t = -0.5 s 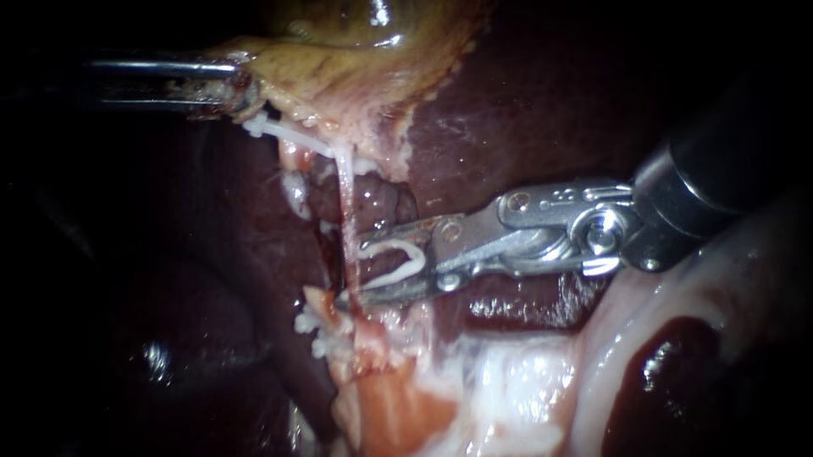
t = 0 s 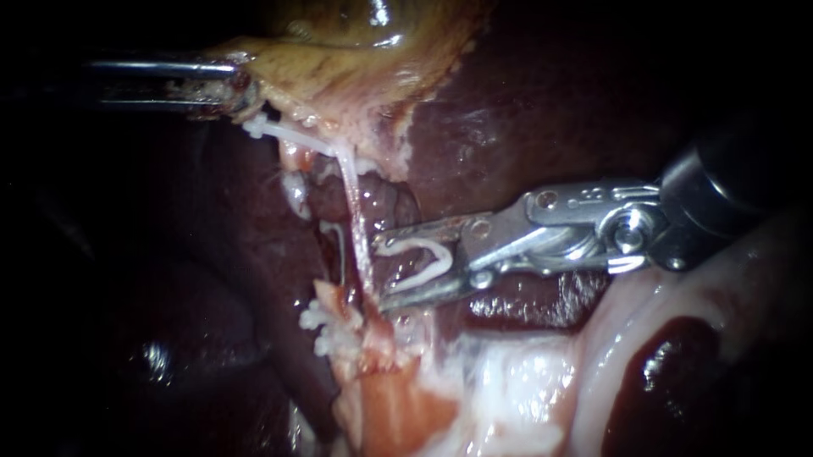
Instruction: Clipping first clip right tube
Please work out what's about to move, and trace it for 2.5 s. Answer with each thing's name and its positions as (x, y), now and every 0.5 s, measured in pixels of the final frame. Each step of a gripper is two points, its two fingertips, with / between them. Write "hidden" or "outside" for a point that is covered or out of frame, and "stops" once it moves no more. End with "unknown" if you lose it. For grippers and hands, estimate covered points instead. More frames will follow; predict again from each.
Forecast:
white surgical clip: (418, 261) (394, 288) (369, 315) (358, 333) (365, 337) (373, 341)
right gripper: (376, 242)/(377, 305) (346, 267)/(349, 334) (316, 292)/(322, 363) (301, 311)/(307, 383) (307, 319)/(312, 388) (313, 328)/(318, 394)

